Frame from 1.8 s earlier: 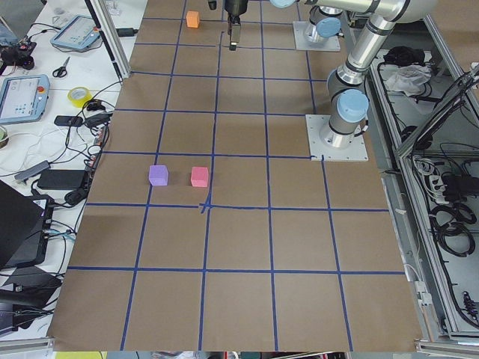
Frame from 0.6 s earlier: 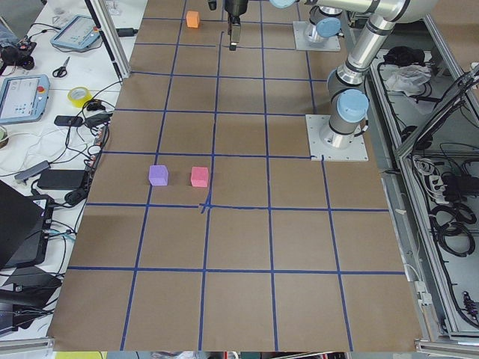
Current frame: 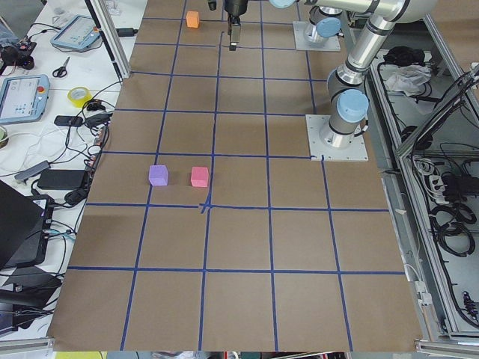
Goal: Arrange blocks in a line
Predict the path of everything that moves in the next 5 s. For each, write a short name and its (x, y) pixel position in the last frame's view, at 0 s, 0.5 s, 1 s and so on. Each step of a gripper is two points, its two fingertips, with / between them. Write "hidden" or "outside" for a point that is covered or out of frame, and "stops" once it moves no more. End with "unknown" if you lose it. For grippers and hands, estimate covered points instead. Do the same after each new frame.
robot's right gripper: outside outside outside outside outside (197, 2)/outside (190, 13)/(193, 4) (187, 18)/(191, 9) (187, 24)/(190, 15) (185, 23)/(187, 17) (183, 19)/(185, 13)

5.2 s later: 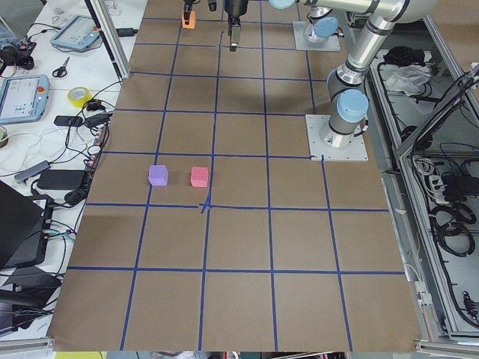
orange block: (189, 19) (192, 37) (195, 55) (197, 70) (197, 76) stops
robot's left gripper: (232, 52)/(230, 38) (232, 52)/(230, 38) (232, 52)/(230, 37) (232, 52)/(230, 37) (232, 52)/(230, 37) (232, 52)/(230, 38) (234, 53)/(232, 38) (231, 50)/(229, 35) (205, 57)/(206, 40) (192, 67)/(193, 52) (189, 72)/(192, 58)
robot's right gripper: (183, 27)/(185, 20) (187, 47)/(189, 41) (191, 67)/(193, 60) (192, 76)/(194, 69) (191, 82)/(193, 75) (191, 82)/(194, 70) (191, 54)/(195, 43) (195, 21)/(199, 10) (199, 0)/outside outside outside

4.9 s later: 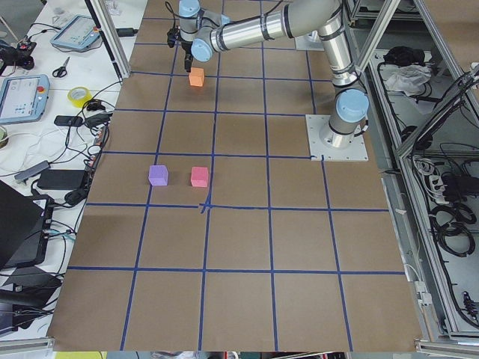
orange block: (197, 77) (196, 76) (195, 75) (195, 73) (179, 88) (168, 106) (168, 131) (167, 156) (168, 168) (171, 169) (173, 171)
robot's left gripper: (189, 71)/(191, 57) (191, 79)/(195, 66) (195, 83)/(198, 73) (193, 78)/(195, 72) (176, 87)/(177, 79) (164, 120)/(165, 110) (164, 151)/(166, 140) (165, 169)/(167, 158) (166, 175)/(168, 164) (168, 176)/(171, 165) (173, 176)/(175, 165)

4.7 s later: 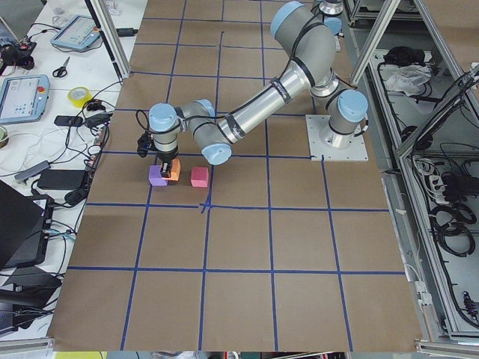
orange block: (171, 170) (174, 171) (177, 172) (178, 173) (180, 174) stops
robot's left gripper: (169, 176)/(172, 165) (173, 177)/(175, 166) (174, 178)/(176, 167) (177, 179)/(178, 168) (177, 180)/(179, 169) (178, 181)/(180, 170) (179, 182)/(181, 171) (180, 183)/(181, 170) (178, 183)/(180, 164) (187, 148)/(190, 129) (206, 96)/(207, 78)

